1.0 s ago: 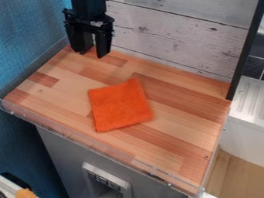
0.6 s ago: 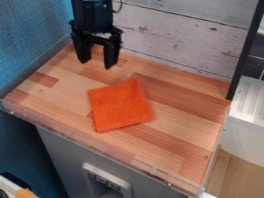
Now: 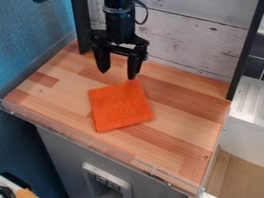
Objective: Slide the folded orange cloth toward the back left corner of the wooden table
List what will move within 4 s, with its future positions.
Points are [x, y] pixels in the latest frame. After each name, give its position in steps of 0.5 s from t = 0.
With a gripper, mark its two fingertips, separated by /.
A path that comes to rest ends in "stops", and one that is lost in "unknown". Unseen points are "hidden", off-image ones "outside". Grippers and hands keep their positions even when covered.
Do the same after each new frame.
folded orange cloth: [120, 106] [120, 106] [120, 106] [120, 106] [120, 106] [118, 104] [116, 102] [104, 87] [92, 75]
black robot gripper: [103, 73]/[131, 79] [108, 78]/[135, 83] [114, 89]/[133, 93] [120, 100]/[131, 103] [126, 112]/[130, 112] [125, 110]/[129, 111] [124, 108]/[128, 109] [110, 92]/[114, 93] [97, 81]/[100, 81]

